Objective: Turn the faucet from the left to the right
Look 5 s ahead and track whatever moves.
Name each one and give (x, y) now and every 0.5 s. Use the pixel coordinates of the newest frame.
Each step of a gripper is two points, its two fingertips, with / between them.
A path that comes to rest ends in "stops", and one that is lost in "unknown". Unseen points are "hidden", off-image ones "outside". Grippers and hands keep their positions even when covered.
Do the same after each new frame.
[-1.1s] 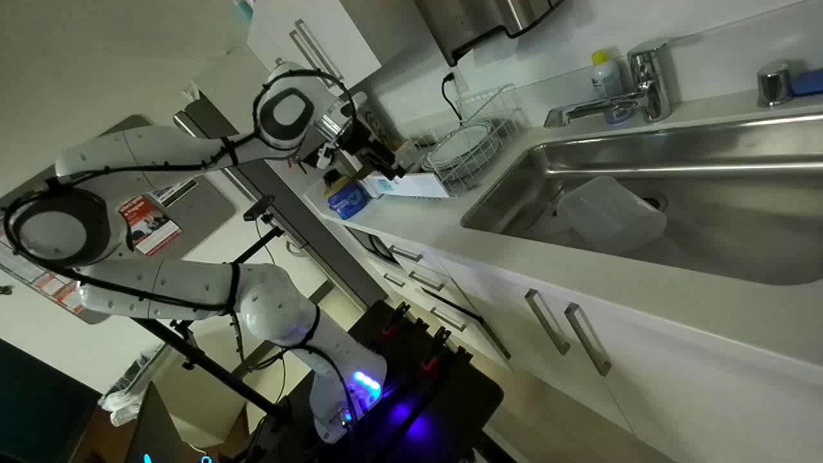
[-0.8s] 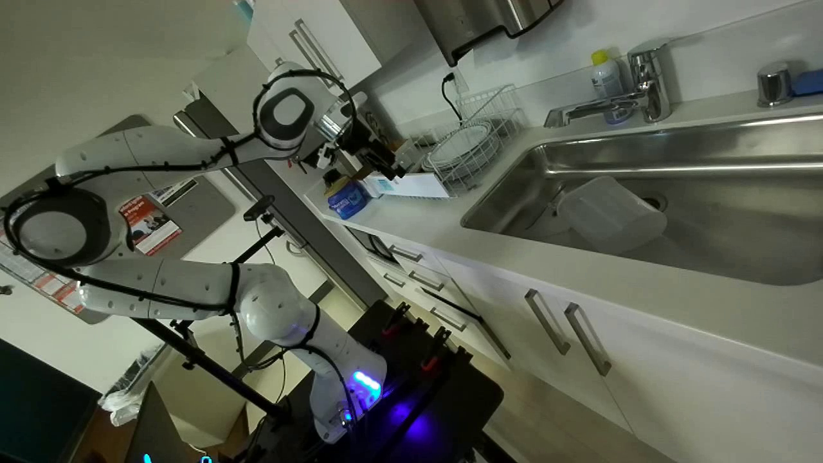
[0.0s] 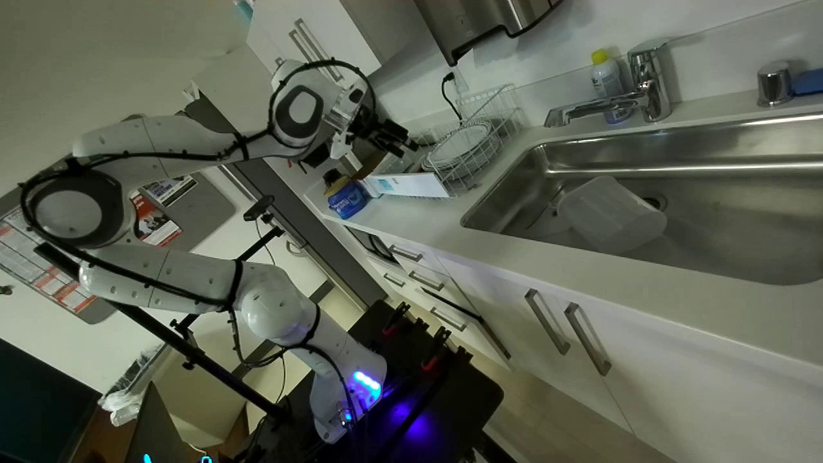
gripper: (416, 149)/(402, 156) (438, 143)/(422, 150) (450, 135)/(433, 140) (487, 111)/(468, 116) (517, 107)/(497, 114) (512, 117)/(490, 120) (520, 121)/(510, 122) (534, 108)/(534, 108) (558, 103)/(558, 103) (566, 107)/(566, 107) (575, 114)/(575, 114)

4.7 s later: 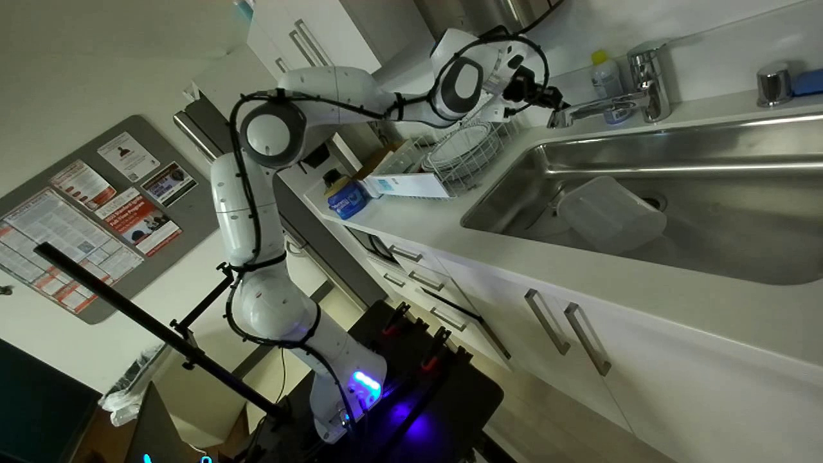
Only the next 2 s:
chrome faucet spout: (602, 108) (612, 108) (627, 105) (643, 101) (658, 98)
gripper: (568, 108)/(568, 108) (579, 119)/(579, 119) (606, 114)/(606, 114) (643, 101)/(643, 101) (612, 102)/(612, 102)

